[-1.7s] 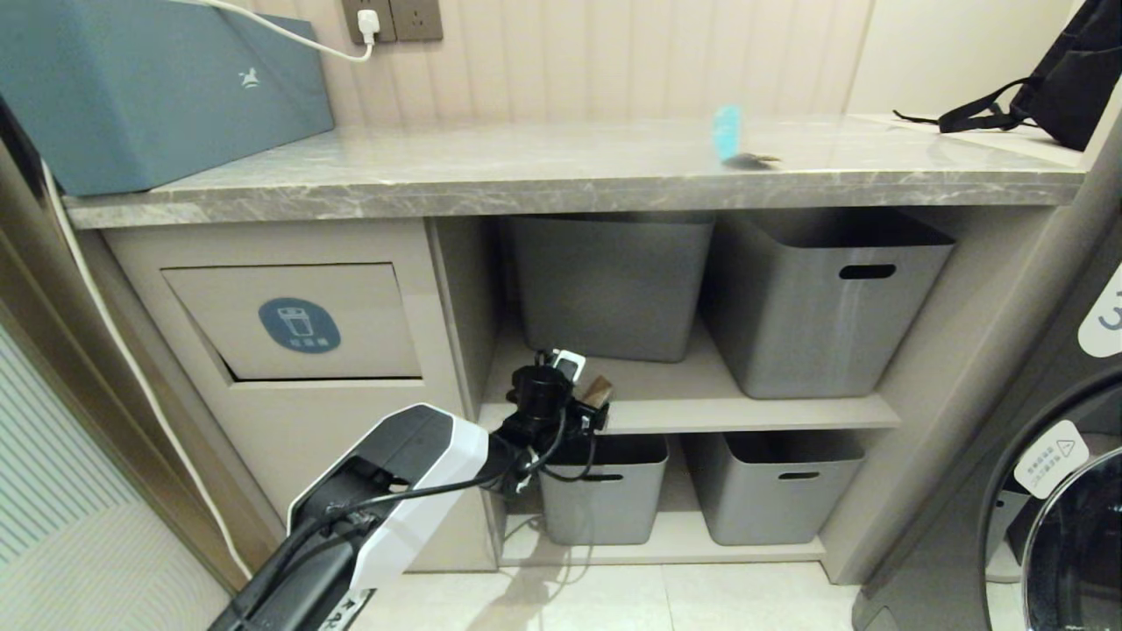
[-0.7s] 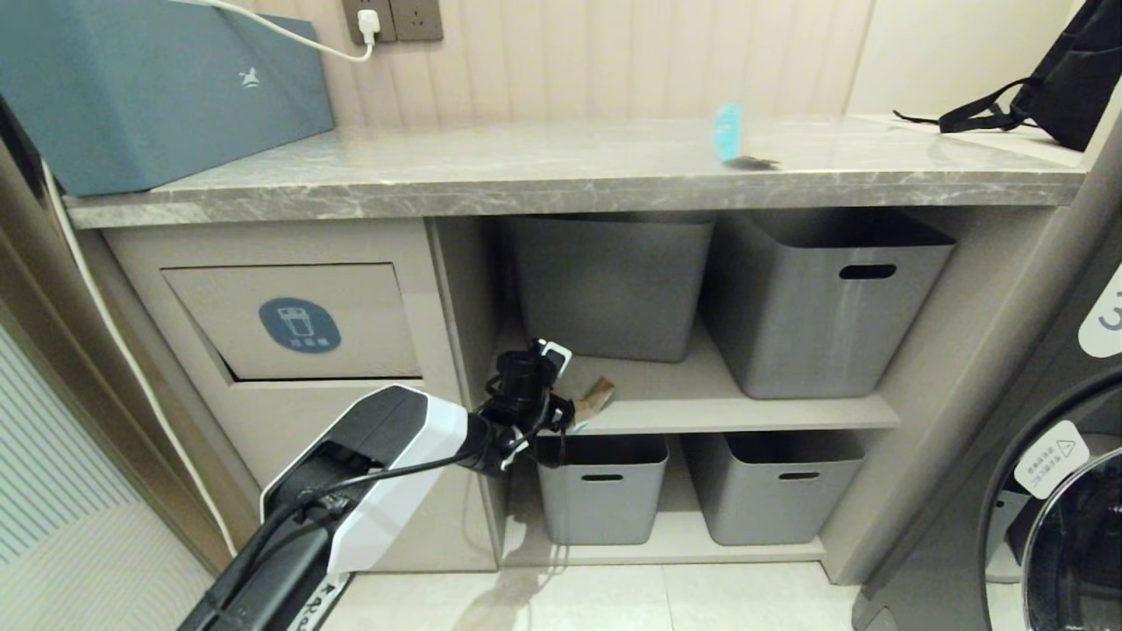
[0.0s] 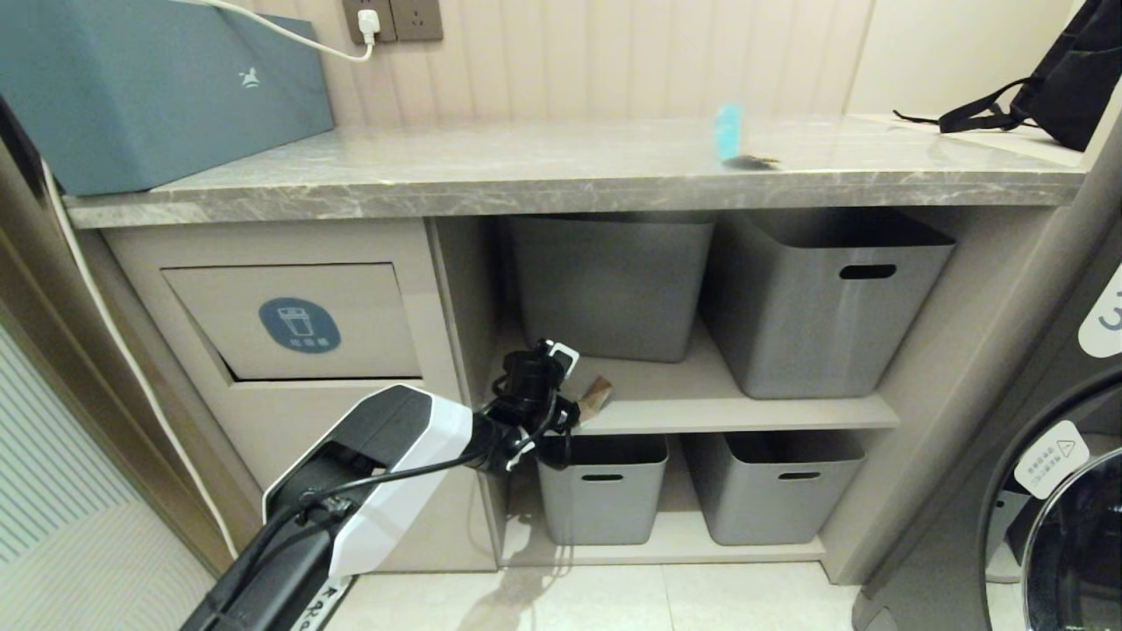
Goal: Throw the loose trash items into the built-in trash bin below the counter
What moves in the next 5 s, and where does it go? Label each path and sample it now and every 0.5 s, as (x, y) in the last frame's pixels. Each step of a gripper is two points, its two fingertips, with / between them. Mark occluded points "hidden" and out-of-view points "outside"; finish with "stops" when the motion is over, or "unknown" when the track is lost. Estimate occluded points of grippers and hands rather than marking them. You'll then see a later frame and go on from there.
brown and blue wrapper: (582, 405) (582, 405) (582, 405) (582, 405) (582, 405) (582, 405) (582, 405) (582, 405) (582, 405) (571, 406) (545, 409)
turquoise and brown wrapper: (735, 140) (735, 140) (735, 140) (735, 140) (735, 140) (735, 140) (735, 140) (735, 140) (735, 140) (717, 142) (678, 146)
trash bin flap with blue logo: (296, 323) (296, 323) (296, 323) (296, 323) (296, 323) (296, 323) (296, 323) (296, 323) (296, 323) (284, 323) (253, 325)
robot's left gripper: (528, 370)/(578, 398) (525, 375)/(575, 404) (528, 375)/(578, 405) (535, 375)/(585, 405) (545, 340)/(601, 370) (518, 372)/(582, 412) (332, 410)/(426, 452) (73, 594)/(156, 597) outside outside outside

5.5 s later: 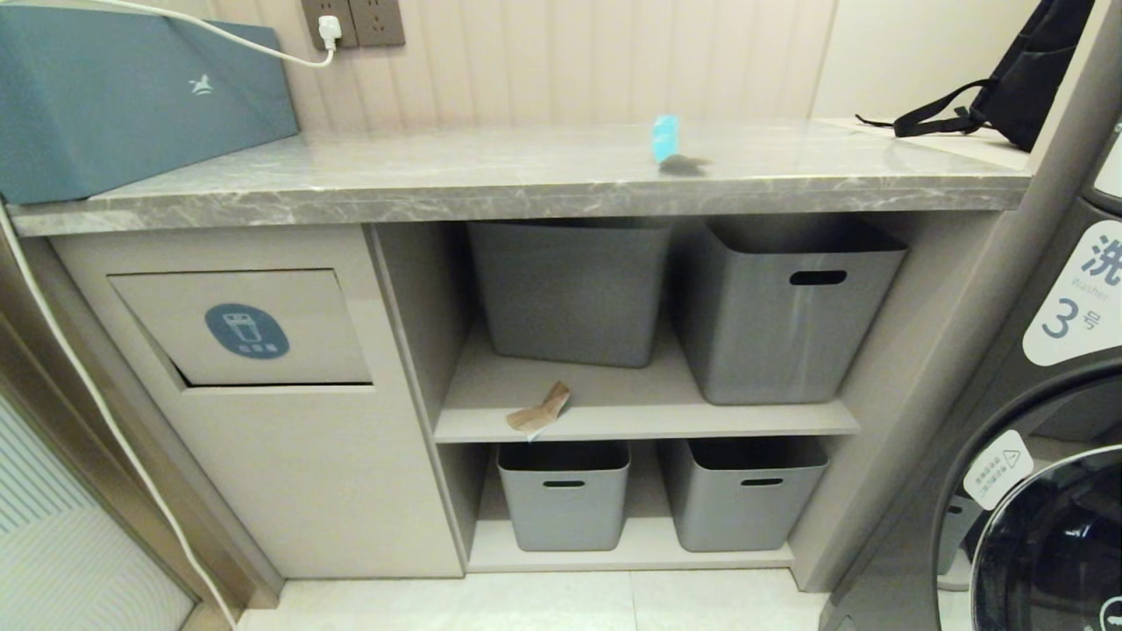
trash bin flap with blue logo: (244, 328) (231, 337) stops
robot's left gripper: outside outside outside outside (20, 592)/(24, 593) (296, 573)/(318, 606) (464, 452)/(516, 482) (545, 382)/(610, 389) (527, 386)/(591, 392) (516, 397)/(578, 405) (516, 403)/(576, 412)

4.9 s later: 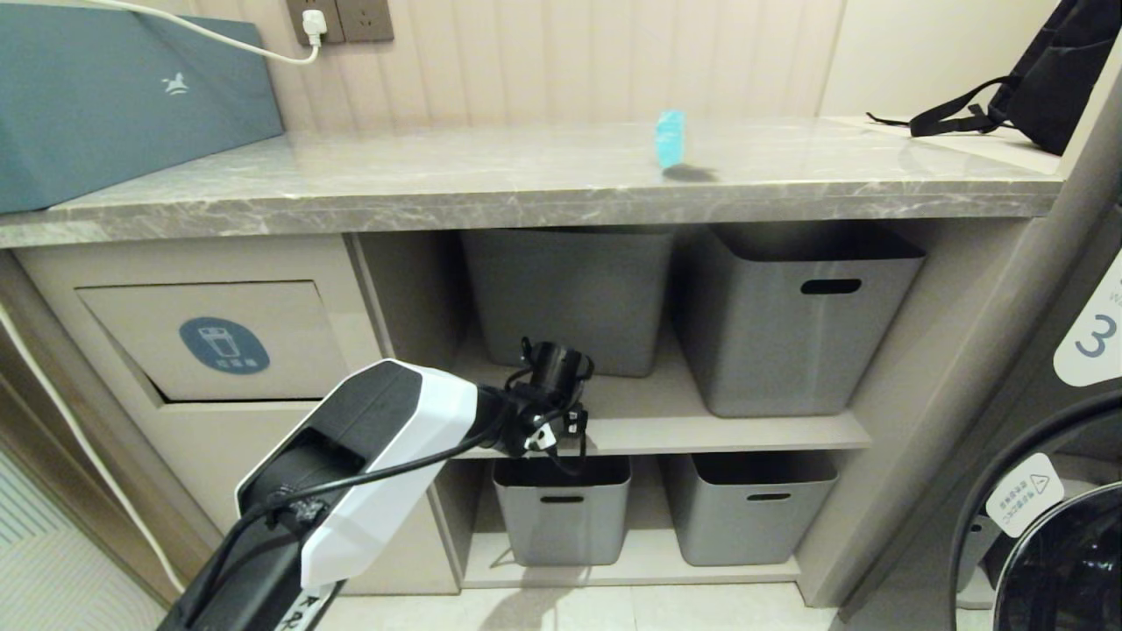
brown and blue wrapper: hidden hidden hidden hidden hidden (376, 489) (151, 495) (127, 425) (173, 382) (220, 355) (252, 348)
robot's left gripper: (517, 400)/(578, 409) (514, 400)/(573, 411) (534, 406)/(544, 408) (546, 401)/(548, 402) (521, 448)/(523, 448) (368, 550)/(370, 551) (137, 514)/(140, 513) (126, 429)/(129, 428) (180, 389)/(182, 389) (227, 360)/(229, 360) (256, 348)/(258, 348)

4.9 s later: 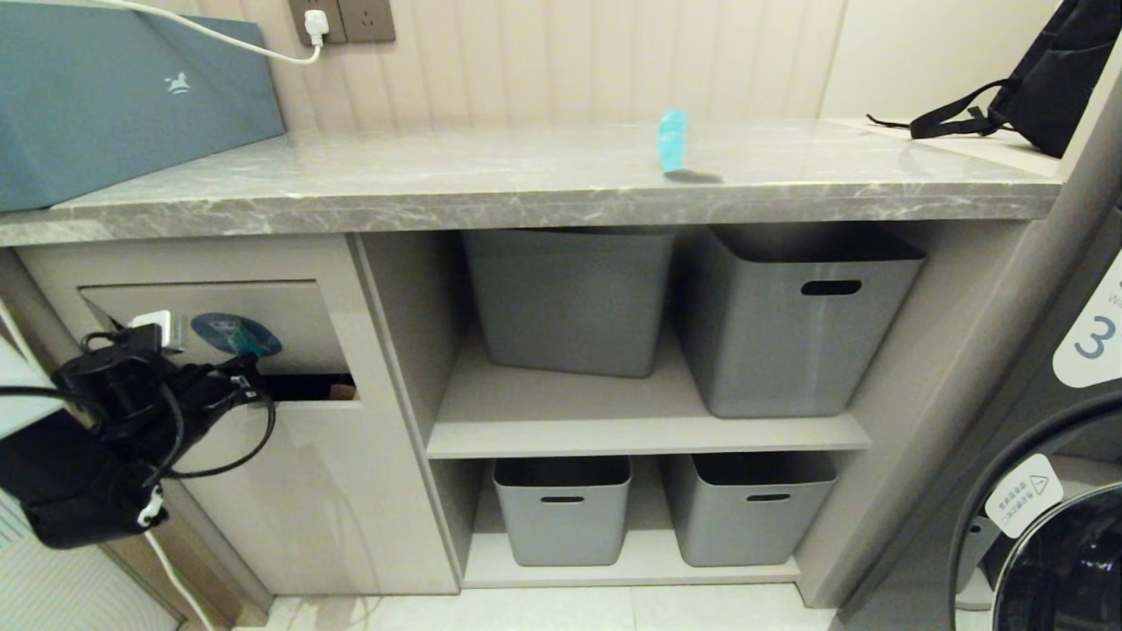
brown and blue wrapper: (249, 349) (271, 346) (280, 347) hidden hidden hidden hidden hidden hidden hidden hidden
turquoise and brown wrapper: (677, 151) (677, 151) (677, 151) (677, 151) (677, 151) (677, 151) (677, 151) (677, 152) (677, 161) (676, 173) (671, 248)
trash bin flap with blue logo: (230, 331) (235, 324) (236, 323) (232, 327) (228, 334) (224, 339) (224, 342) (225, 343) (227, 350) (231, 359) (258, 404)
robot's left gripper: (253, 352)/(255, 352) (283, 348)/(285, 347) (295, 344)/(297, 344) (282, 346)/(319, 340) (265, 378)/(319, 366) (223, 396)/(225, 396) (119, 507)/(122, 507) outside outside stops

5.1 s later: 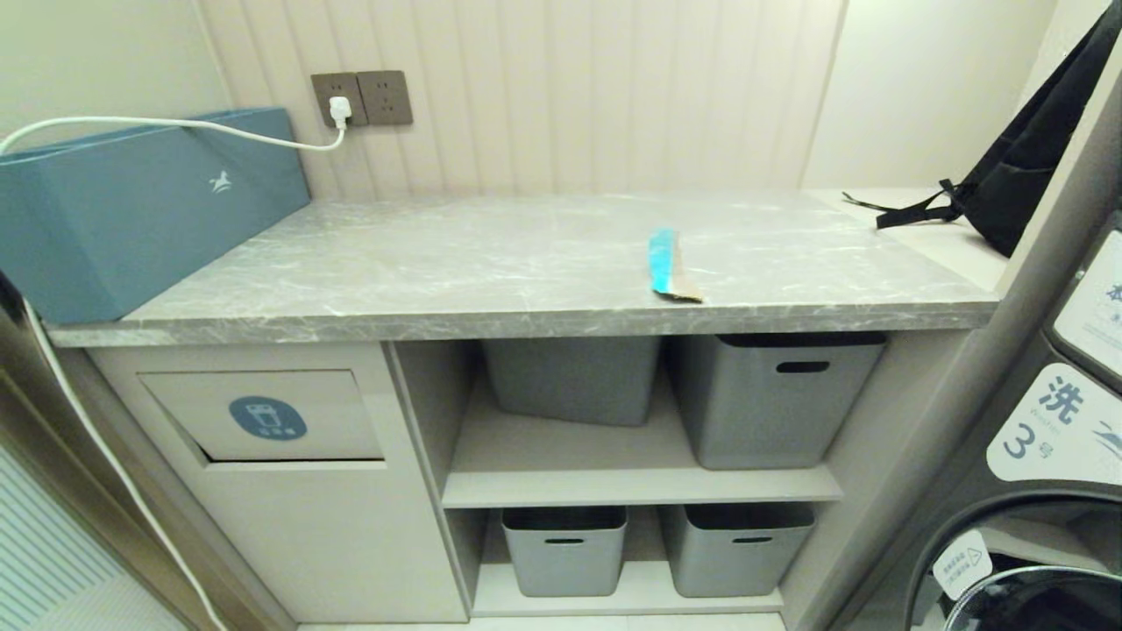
turquoise and brown wrapper: (670, 268) (663, 319) (659, 366) stops
trash bin flap with blue logo: (265, 415) (283, 450) (300, 482) stops
robot's left gripper: outside outside outside outside (66, 503)/(69, 504) (412, 271)/(414, 271) (591, 281)/(593, 281) (628, 307)/(647, 312) (644, 308)/(692, 328) (643, 342)/(697, 371) (640, 346)/(697, 378)

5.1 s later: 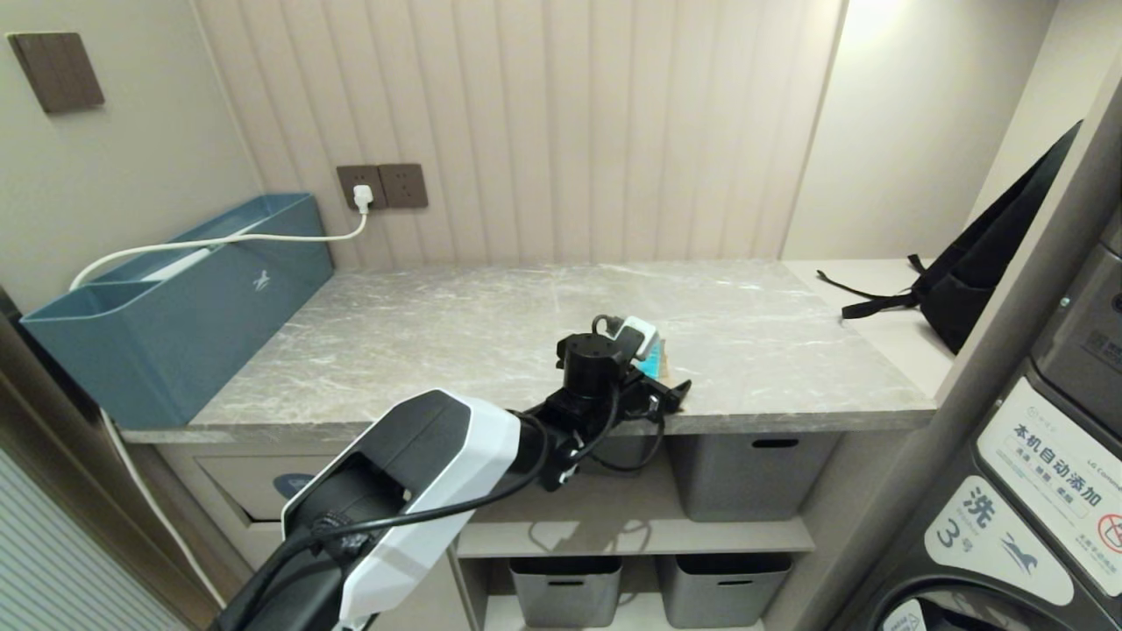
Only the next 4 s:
turquoise and brown wrapper: (657, 375) (672, 379) (686, 382) (700, 385) stops
robot's left gripper: (640, 347)/(698, 378) (639, 350)/(698, 383) (644, 353)/(690, 378) (666, 360)/(668, 361) (666, 345)/(667, 345) (638, 221)/(640, 222) (389, 189)/(391, 188) (171, 251)/(174, 250) (135, 237)/(138, 236)
robot's right gripper: outside outside outside outside outside outside outside (1003, 394)/(1005, 393) (754, 387)/(781, 383)

